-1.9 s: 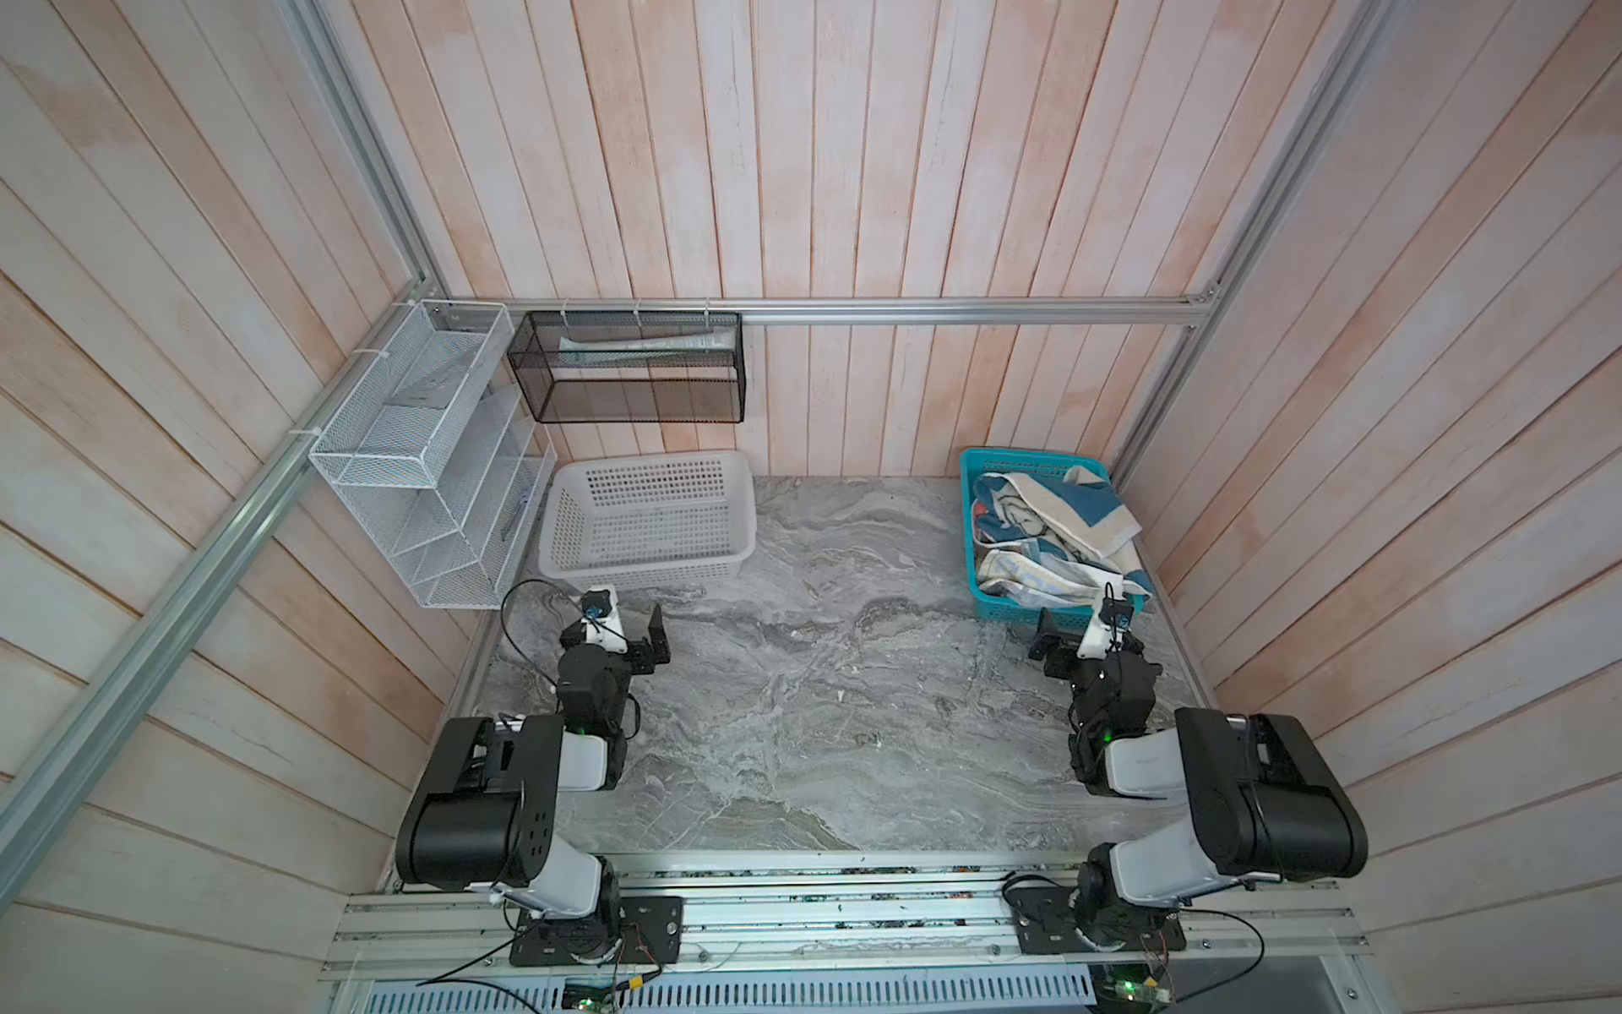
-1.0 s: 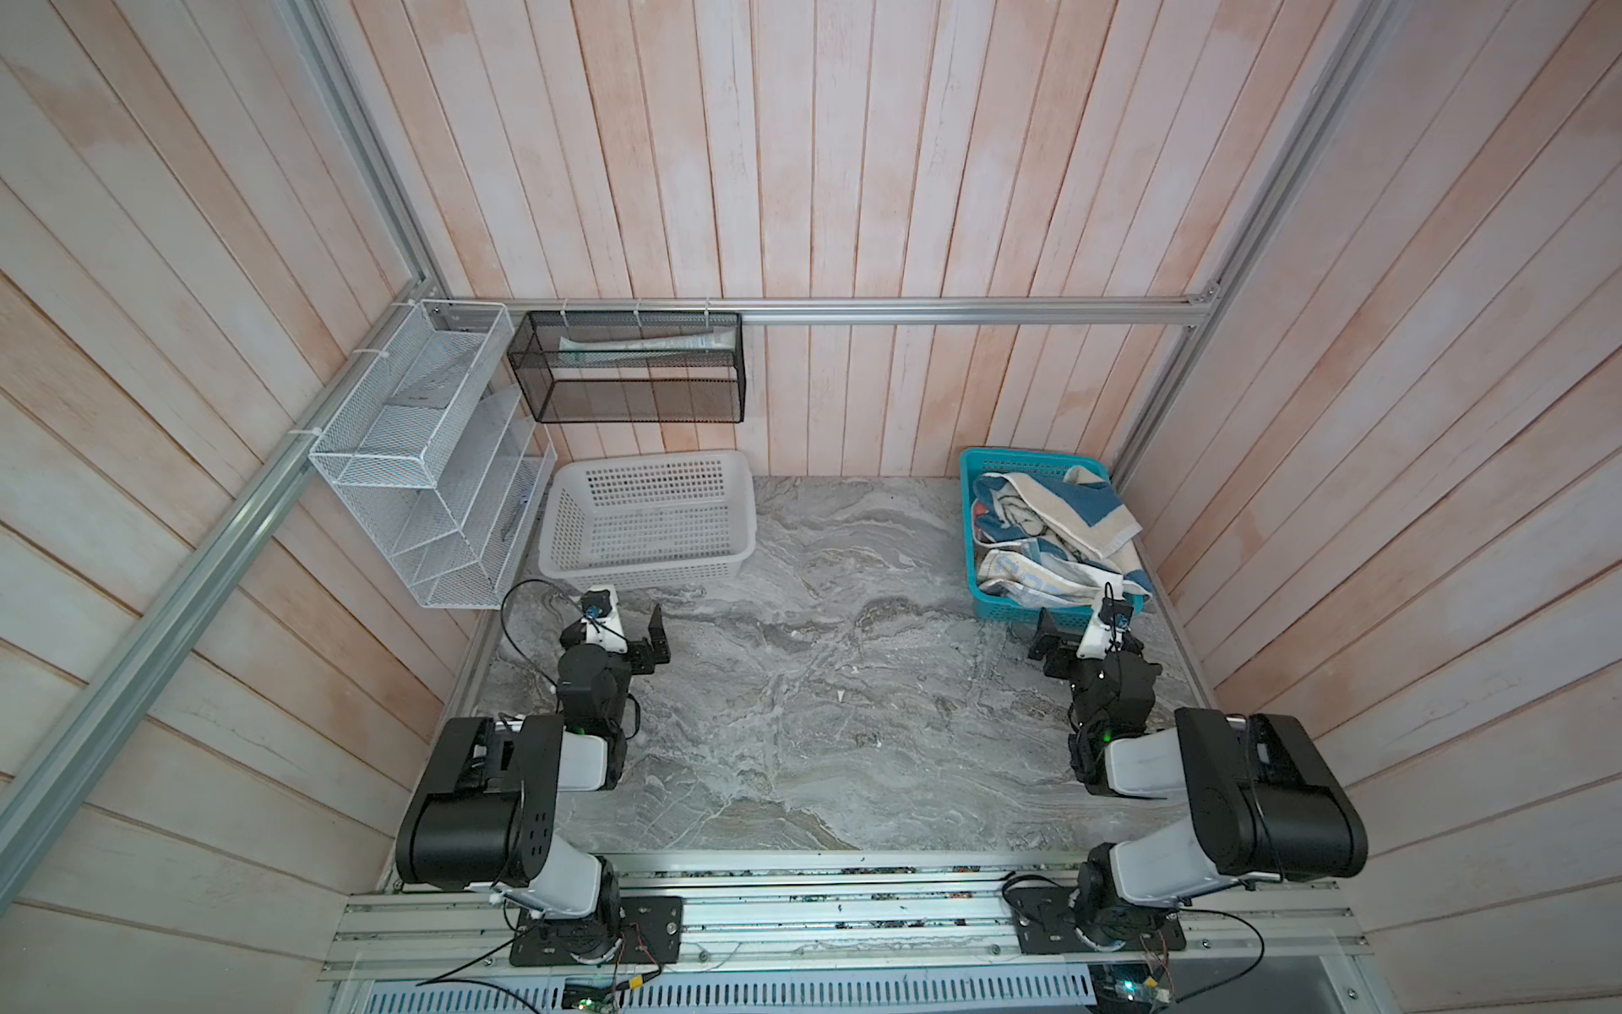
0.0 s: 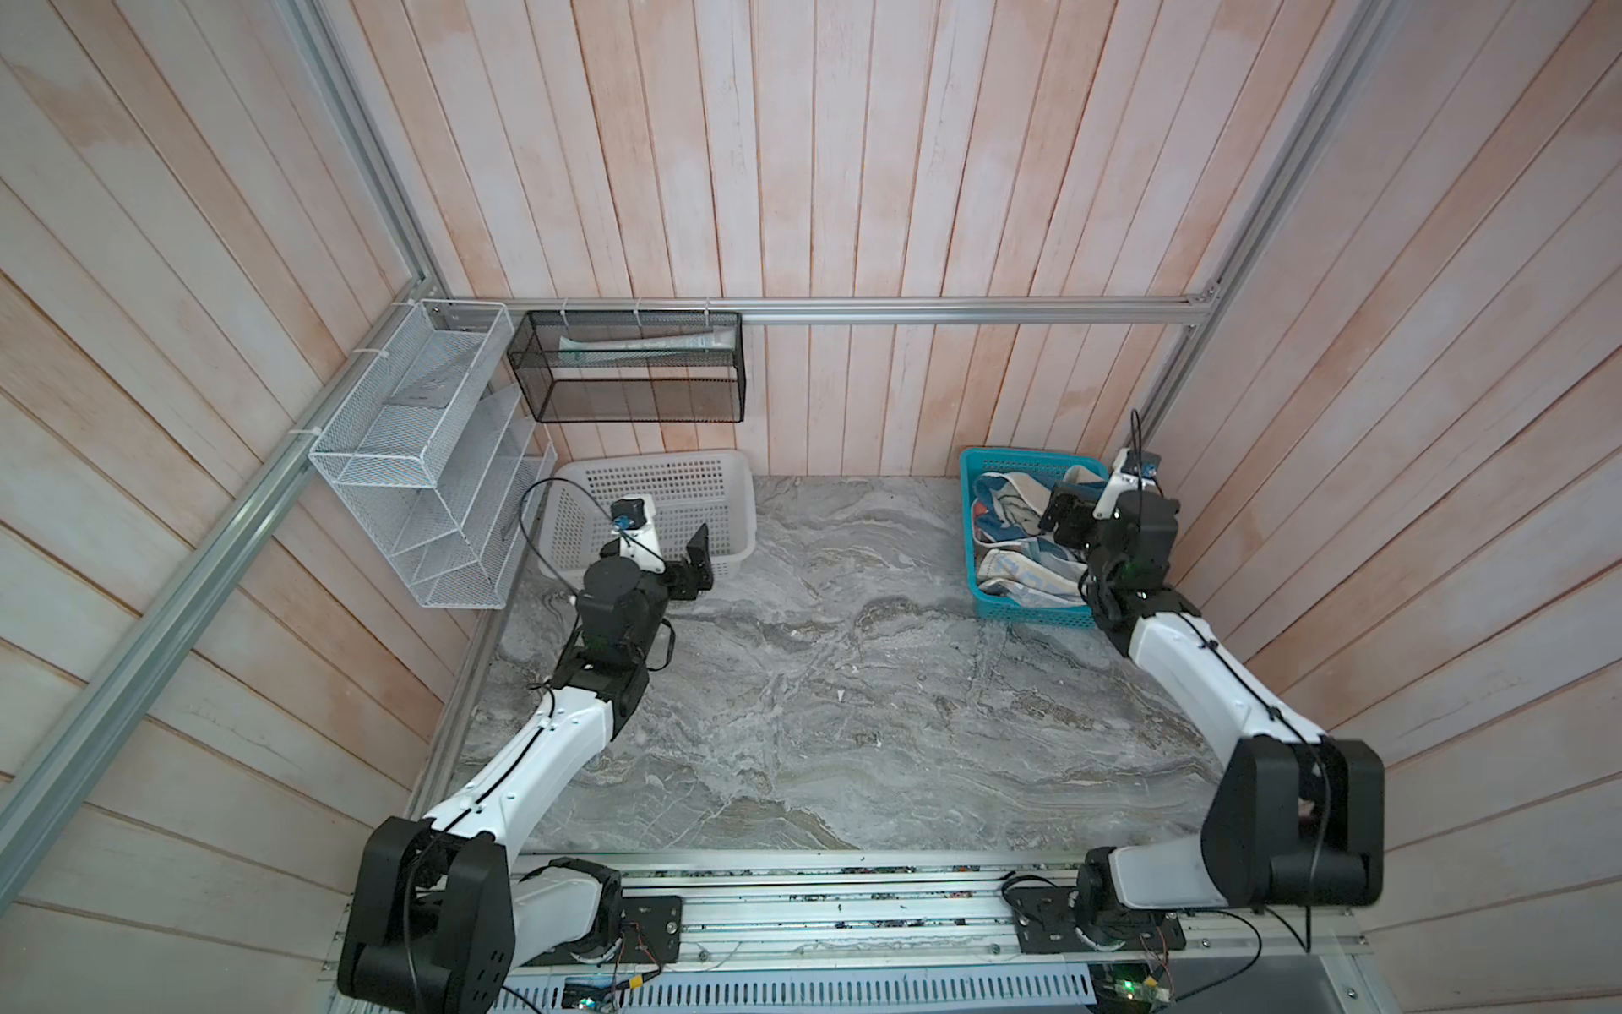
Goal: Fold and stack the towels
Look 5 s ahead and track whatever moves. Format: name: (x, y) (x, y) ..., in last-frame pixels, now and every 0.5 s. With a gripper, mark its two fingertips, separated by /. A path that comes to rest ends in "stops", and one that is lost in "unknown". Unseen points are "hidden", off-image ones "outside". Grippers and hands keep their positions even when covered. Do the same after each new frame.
blue and cream Doraemon towel: (1059, 520) (1059, 520) (1059, 520) (1056, 516) (1058, 500) (1043, 470) (901, 488) (816, 644) (816, 644) (819, 644) (871, 625)
left gripper: (644, 525)/(705, 522) (718, 537)/(758, 537) (792, 550)/(812, 552) (826, 565)/(840, 569) (842, 579)/(860, 584) (850, 582)/(882, 588) (779, 557)/(832, 568) (773, 654)/(783, 672) (806, 659)/(819, 682) (788, 695)/(793, 702) (776, 626)/(781, 631)
right gripper: (1054, 494)/(1105, 494) (1040, 474)/(1082, 476) (1025, 454)/(1059, 458) (1024, 469)/(1044, 474) (1042, 477)/(1052, 481) (1051, 430)/(1061, 432) (947, 440)/(957, 444) (895, 598)/(902, 621) (874, 631)/(882, 651) (869, 616)/(872, 624) (941, 497)/(943, 505)

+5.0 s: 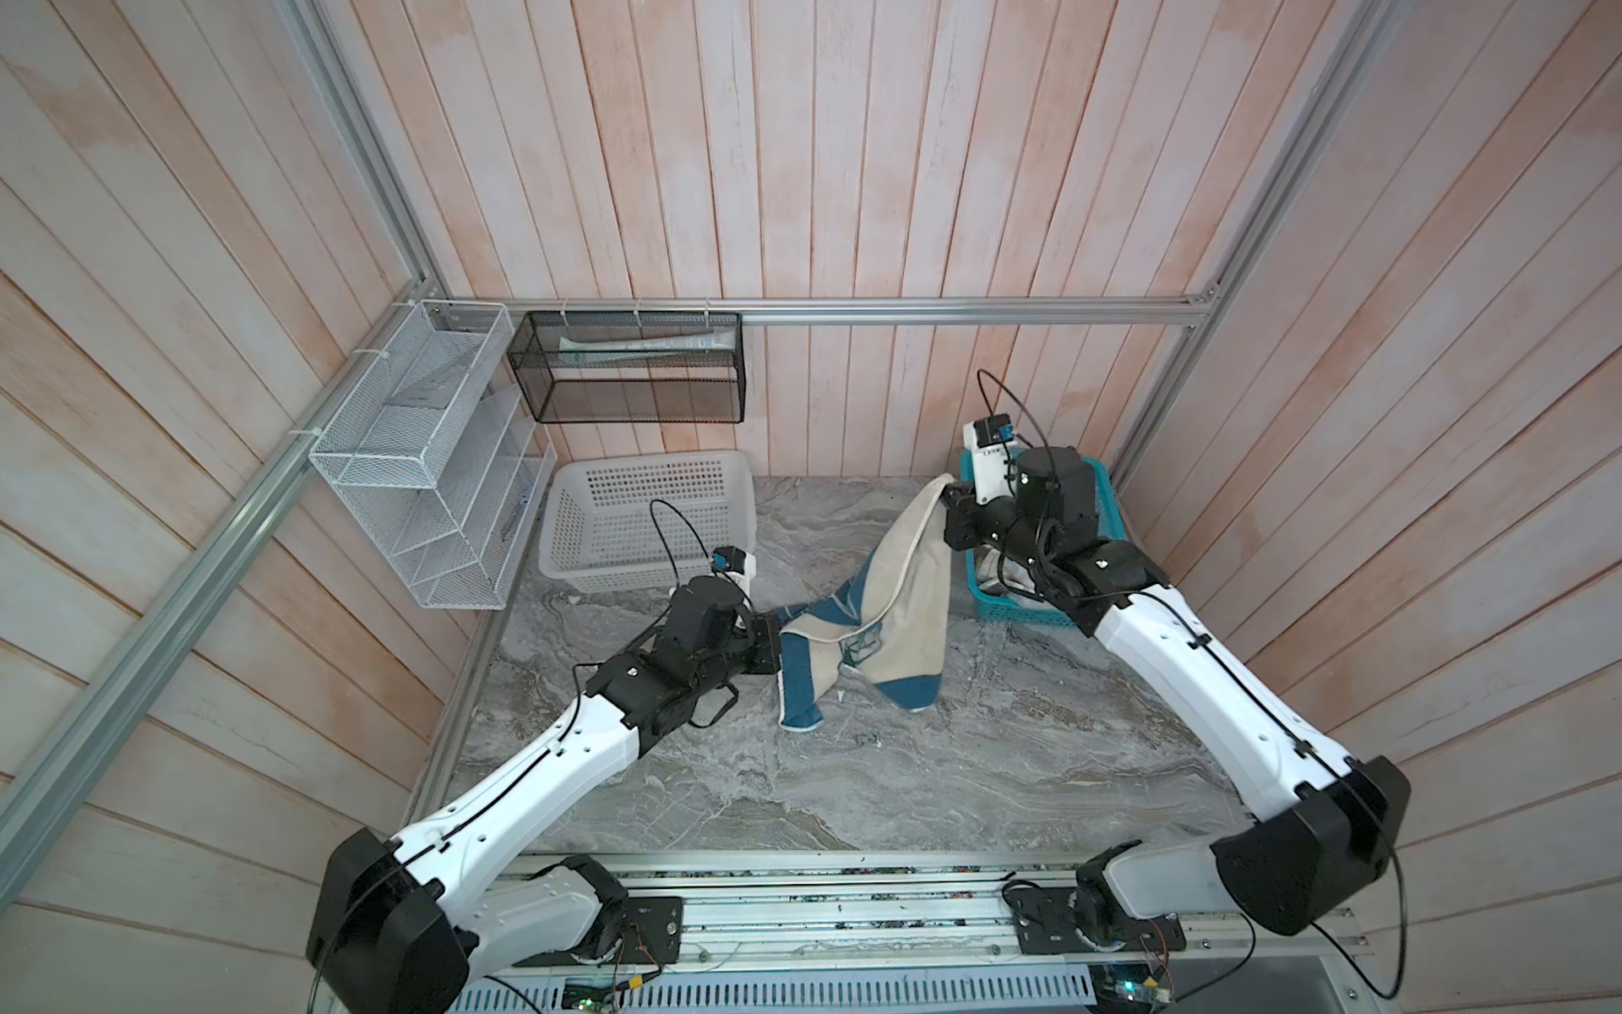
blue and cream Doraemon towel: (874, 624) (827, 659) (812, 660) (811, 659) (809, 657) (793, 602) (826, 530) (832, 628) (846, 700) (851, 697) (854, 658)
left gripper: (775, 621)/(781, 626) (742, 646)/(747, 653) (689, 669)/(694, 676) (675, 650)/(693, 664) (681, 653)/(690, 659) (664, 540)/(670, 545) (589, 386)/(599, 396) (686, 423)/(692, 431) (788, 525)/(789, 534) (780, 539)/(780, 549) (781, 487)/(781, 495)
right gripper: (945, 489)/(948, 497) (764, 619)/(774, 633) (848, 619)/(853, 634) (864, 631)/(869, 644) (858, 629)/(861, 638) (903, 526)/(901, 533) (1083, 360)/(1074, 372) (991, 422)/(986, 430) (951, 522)/(950, 532) (941, 536)/(941, 547) (946, 492)/(946, 500)

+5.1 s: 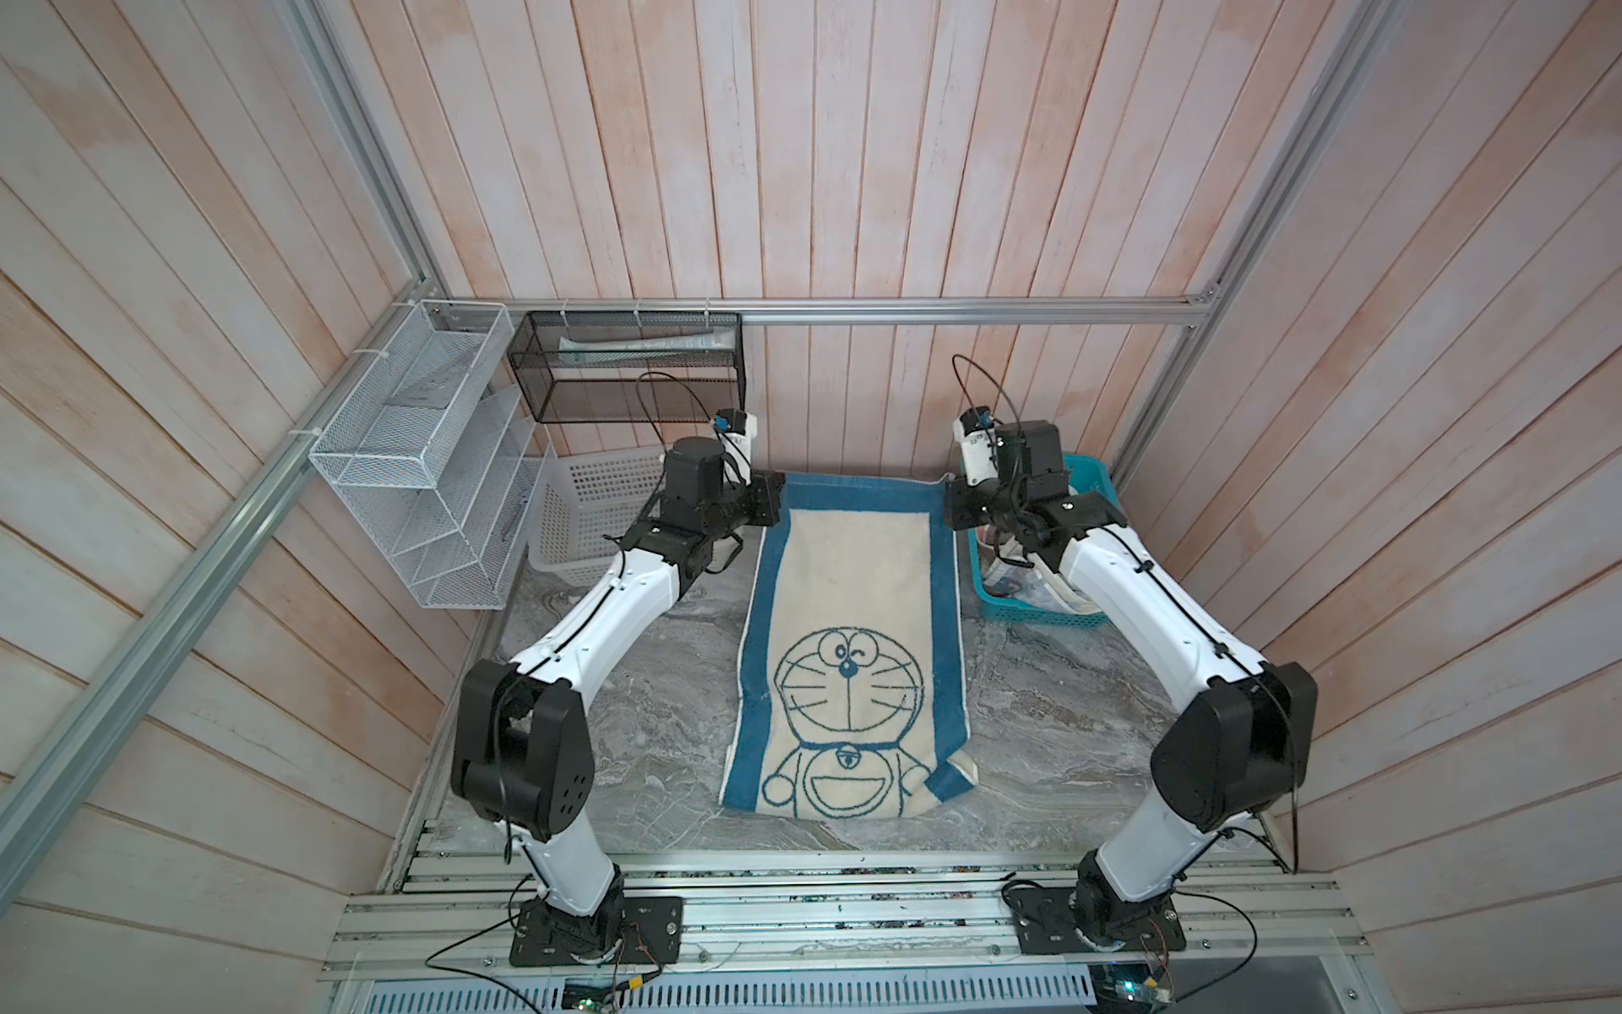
blue and cream Doraemon towel: (854, 649) (870, 548) (886, 522) (877, 517) (883, 471) (867, 473) (874, 530) (852, 586) (854, 638) (855, 661) (845, 664)
left gripper: (783, 474)/(783, 482) (769, 401)/(772, 408) (709, 395)/(717, 403) (705, 323)/(710, 333) (670, 340)/(677, 350) (649, 328)/(657, 338) (696, 269)/(701, 279) (741, 360)/(742, 368) (753, 504)/(755, 511) (757, 652)/(760, 659) (756, 630)/(758, 638)
right gripper: (948, 482)/(948, 489) (1020, 399)/(1017, 406) (1108, 365)/(1101, 373) (1054, 292)/(1049, 302) (1122, 305)/(1114, 315) (1131, 294)/(1121, 304) (1070, 249)/(1065, 259) (970, 366)/(969, 374) (943, 508)/(943, 516) (938, 648)/(938, 656) (918, 695)/(918, 703)

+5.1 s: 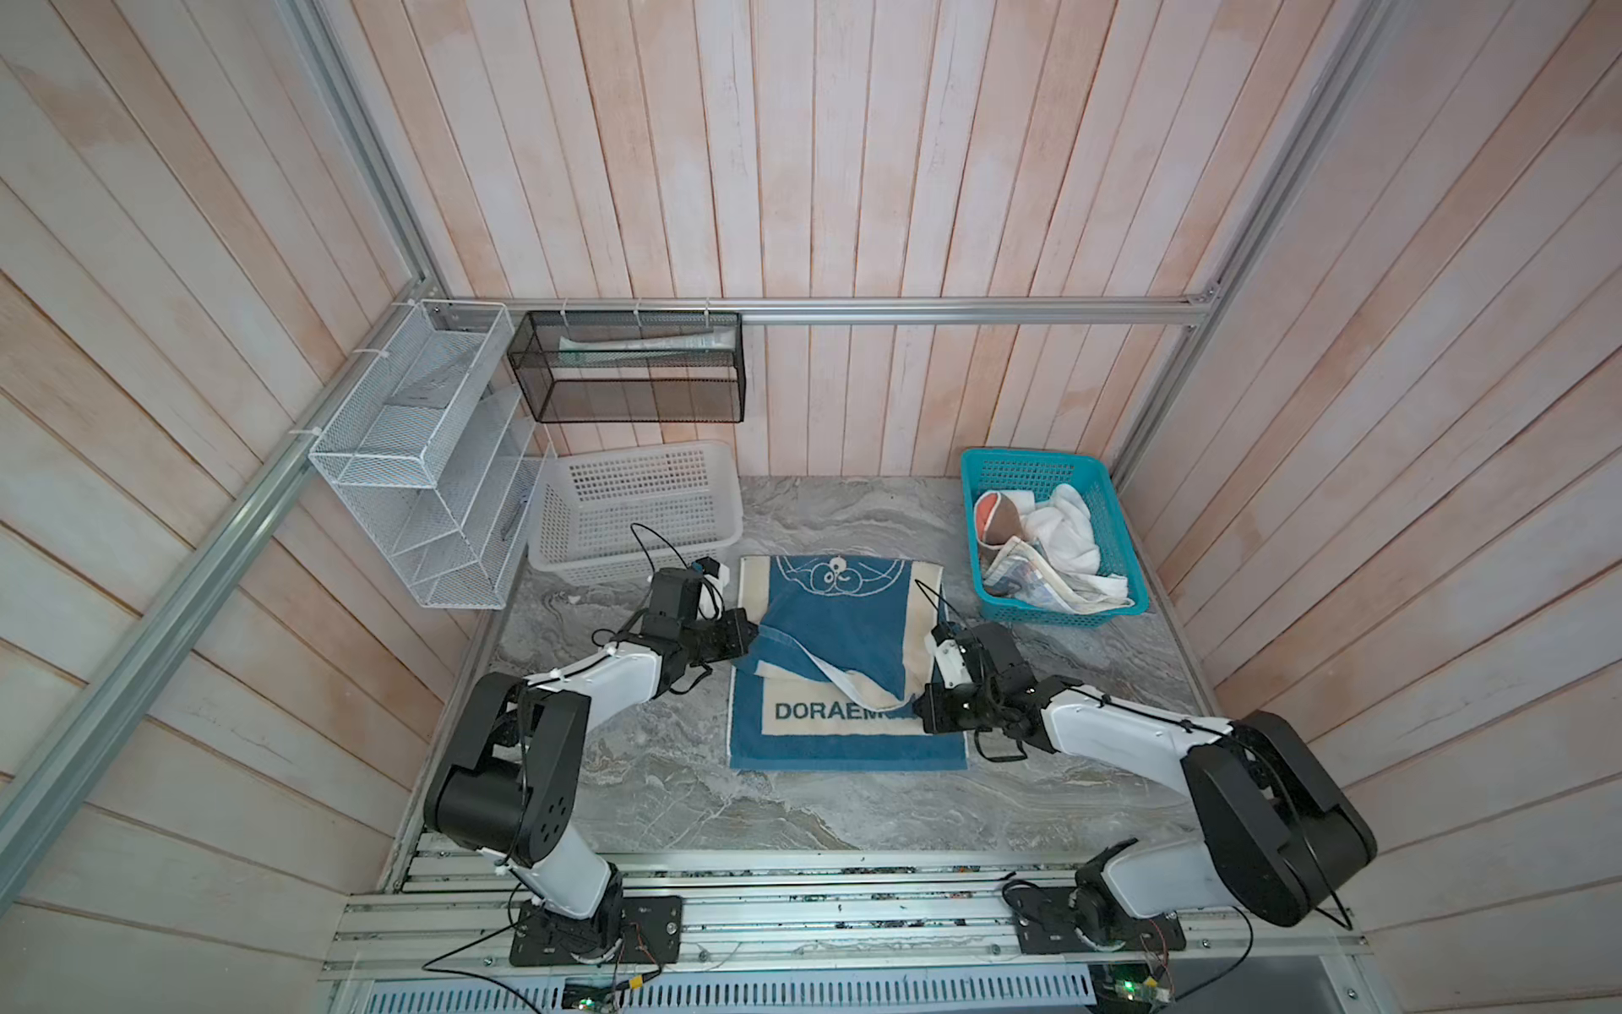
left gripper: (755, 624)/(758, 631) (753, 583)/(755, 591) (752, 671)/(754, 678) (742, 669)/(750, 679) (734, 667)/(749, 680) (730, 712)/(745, 728) (739, 723)/(748, 735) (739, 722)/(744, 730) (736, 738)/(741, 746) (743, 744)/(749, 753) (755, 725)/(763, 735)
right gripper: (915, 700)/(915, 707) (956, 593)/(953, 601) (952, 694)/(949, 702) (948, 705)/(942, 716) (952, 710)/(941, 726) (963, 720)/(953, 738) (961, 724)/(953, 736) (961, 719)/(957, 727) (970, 737)/(966, 745) (960, 751)/(954, 761) (933, 740)/(928, 753)

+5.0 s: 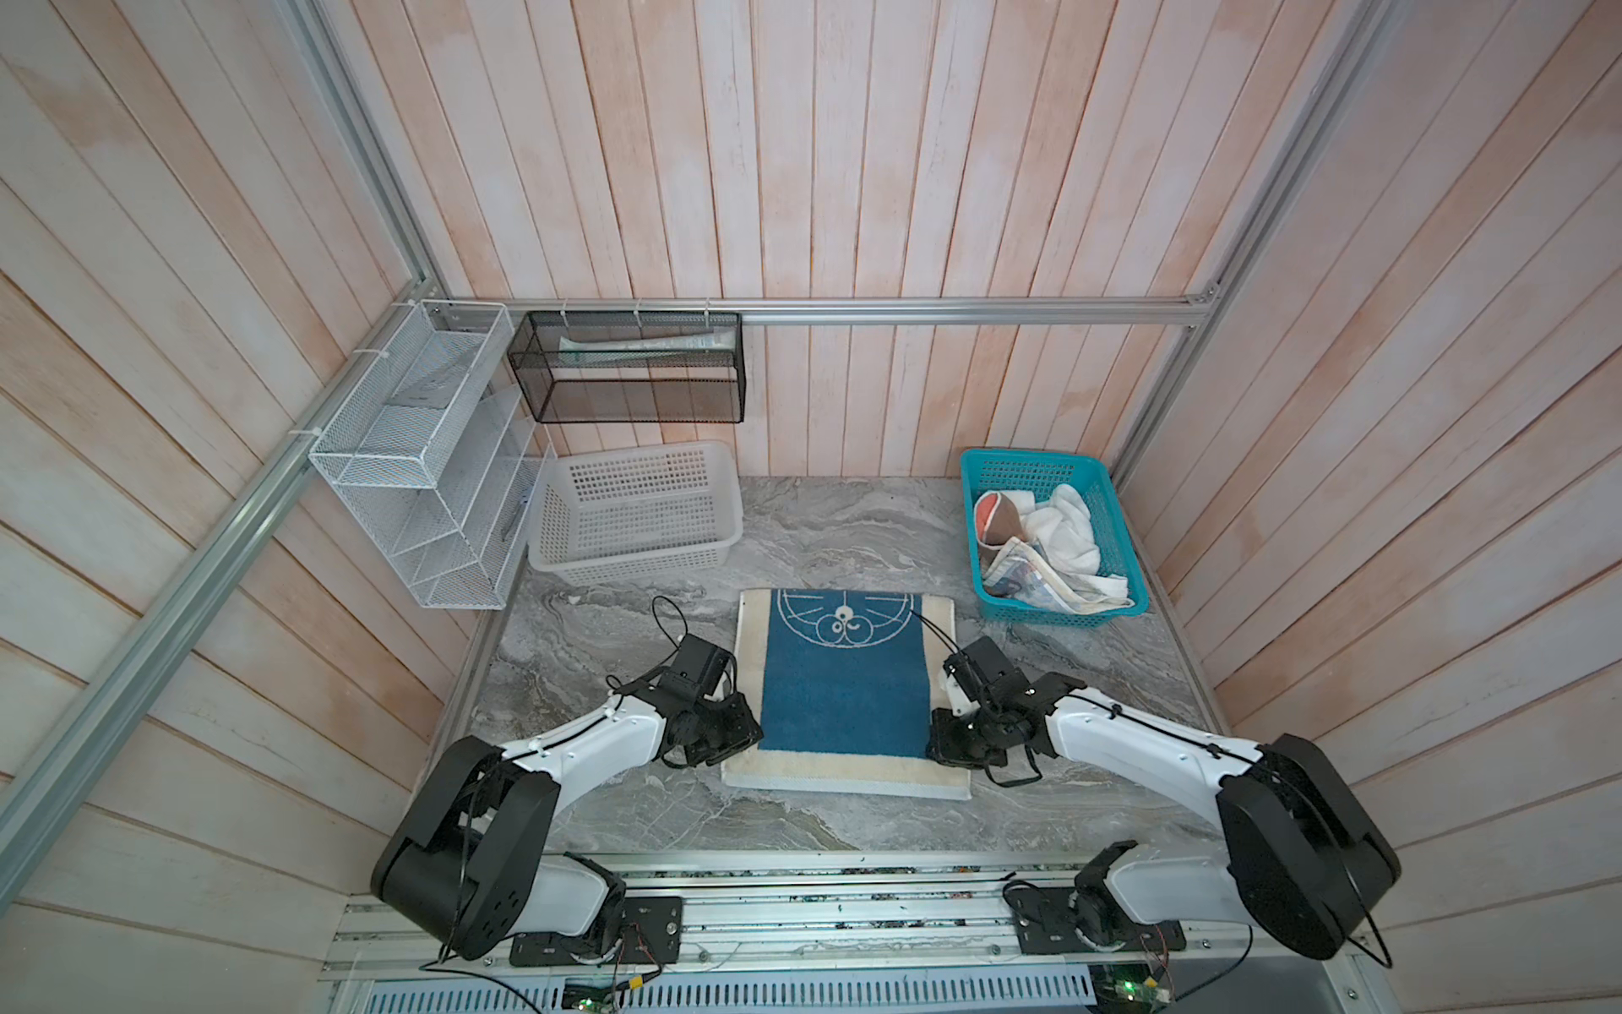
blue and cream Doraemon towel: (847, 692) (839, 715) (839, 715) (839, 714) (838, 702) (836, 688) (838, 714) stops
left gripper: (755, 725)/(763, 735) (745, 743)/(751, 754) (729, 626)/(741, 644) (738, 607)/(745, 613) (739, 600)/(744, 606) (738, 586)/(743, 594) (727, 653)/(732, 661) (721, 689)/(730, 698) (724, 713)/(738, 725) stops
right gripper: (933, 740)/(928, 753) (919, 740)/(914, 752) (911, 608)/(911, 630) (915, 602)/(917, 620) (915, 595)/(916, 604) (927, 589)/(927, 596) (946, 656)/(941, 664) (949, 684)/(941, 694) stops

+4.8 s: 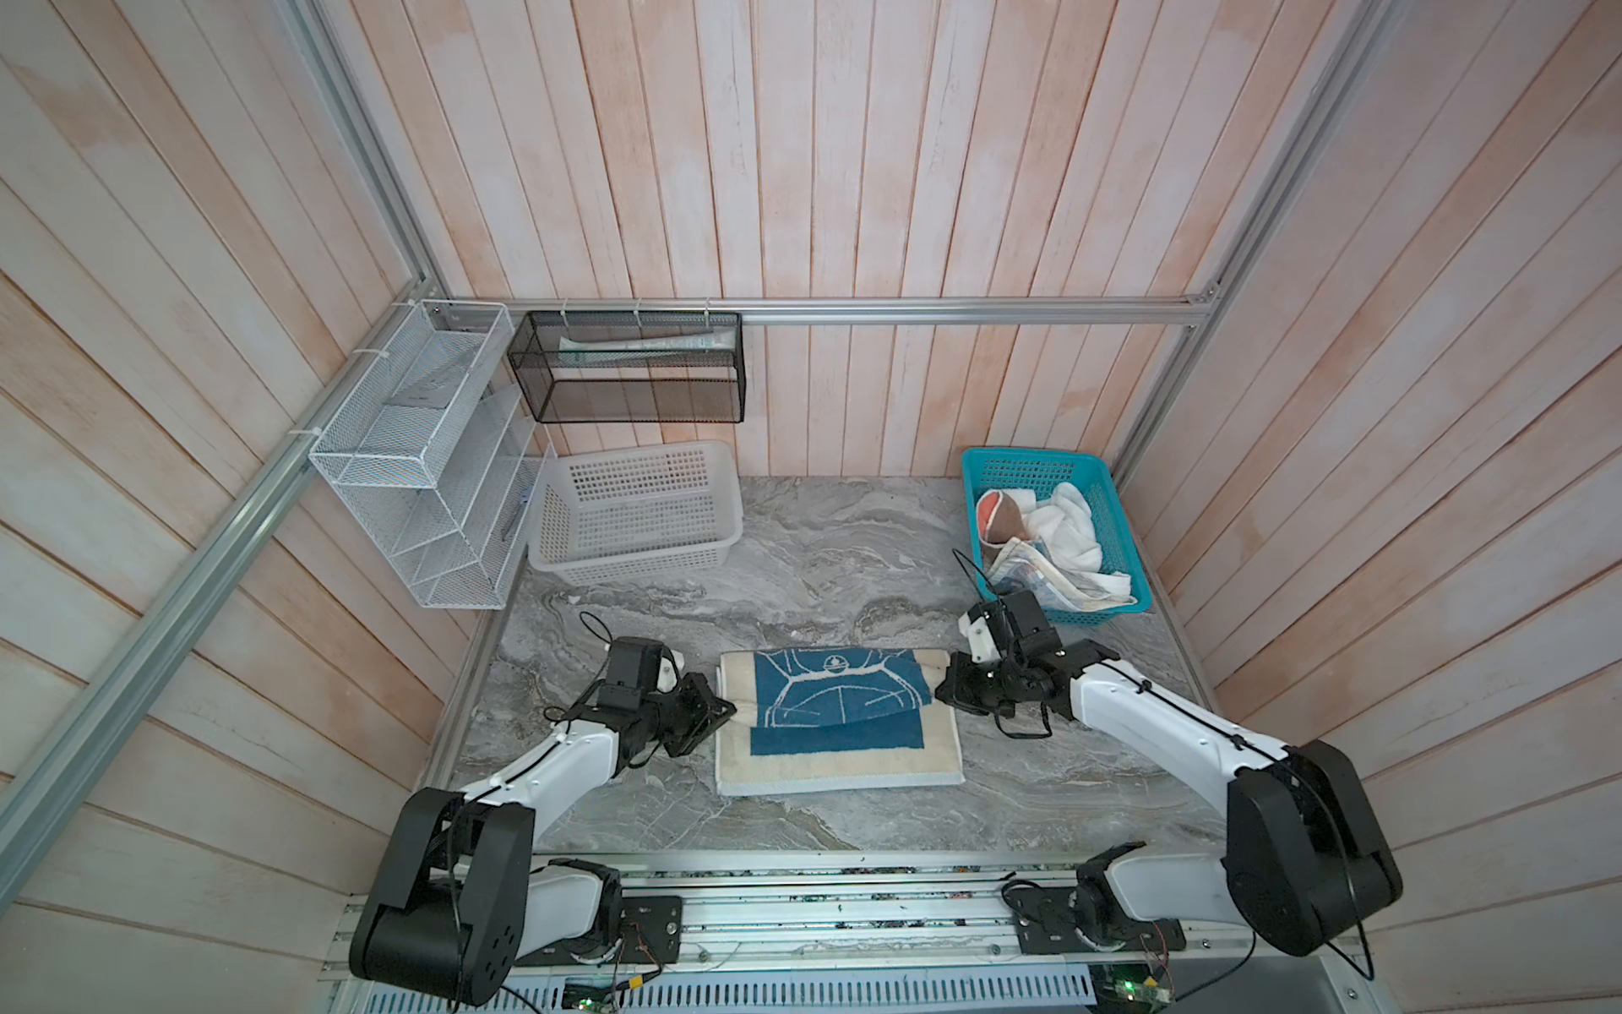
blue and cream Doraemon towel: (839, 722) (836, 727) (835, 730) (841, 723) (842, 721) (843, 730) (842, 706) (839, 662) (836, 619) (802, 562) (794, 552)
left gripper: (730, 700)/(738, 710) (722, 738)/(731, 748) (718, 760)/(728, 770) (723, 743)/(730, 752) (720, 719)/(725, 727) (722, 703)/(735, 718) (736, 662)/(749, 678) (758, 604)/(769, 617) (781, 545)/(788, 555) (739, 523)/(747, 533) (725, 527)/(737, 543)
right gripper: (940, 684)/(935, 695) (951, 707)/(943, 718) (953, 723)/(943, 735) (959, 719)/(952, 730) (965, 705)/(959, 713) (950, 703)/(941, 722) (936, 688)/(926, 710) (926, 665)/(914, 684) (915, 641)/(902, 659) (897, 634)/(886, 652) (894, 634)/(884, 652)

